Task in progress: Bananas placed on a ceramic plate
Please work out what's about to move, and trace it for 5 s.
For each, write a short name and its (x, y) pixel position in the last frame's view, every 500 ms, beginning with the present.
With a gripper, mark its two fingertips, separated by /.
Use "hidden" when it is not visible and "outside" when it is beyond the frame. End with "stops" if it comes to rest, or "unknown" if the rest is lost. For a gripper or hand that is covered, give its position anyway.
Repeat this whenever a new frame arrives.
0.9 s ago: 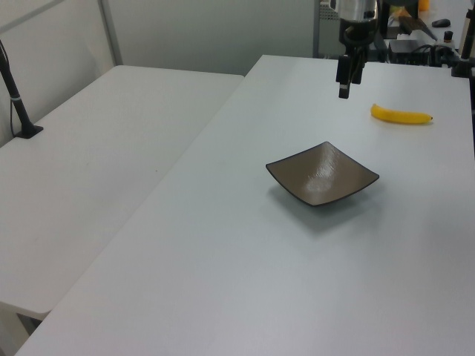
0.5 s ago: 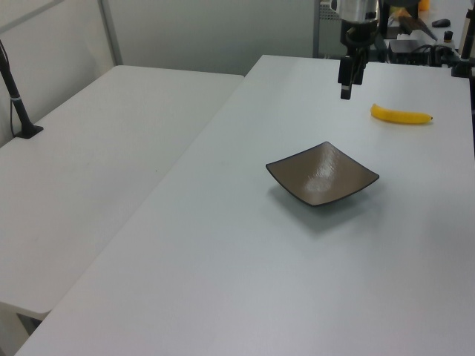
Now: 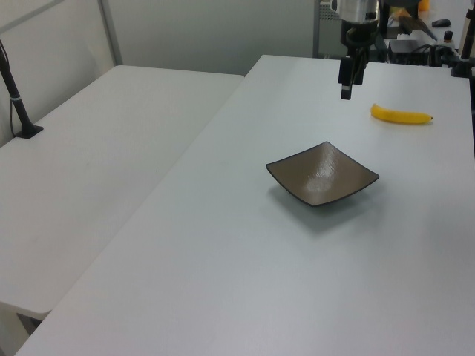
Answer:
yellow banana: (399, 116) (399, 116) (399, 116) (399, 116) (400, 116) (400, 114) (385, 106) (353, 109) (330, 132) (327, 158) (323, 173)
gripper: (357, 85)/(346, 99) (366, 87)/(354, 103) (394, 77)/(383, 91) (401, 90)/(390, 104) (404, 108)/(394, 122) (400, 118)/(398, 122) (385, 110)/(383, 114) (349, 113)/(346, 116) (327, 137)/(324, 141) (326, 145)/(320, 159) (322, 123)/(314, 138)

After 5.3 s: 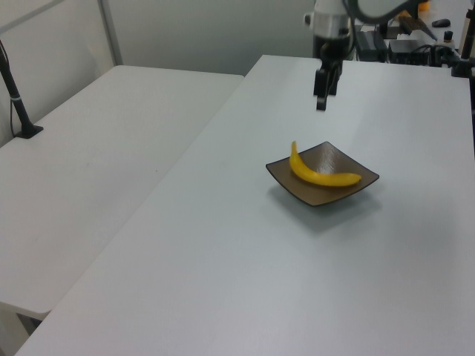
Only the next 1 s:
gripper: (331, 97)/(321, 111) (354, 56)/(341, 69) (357, 65)/(346, 78)

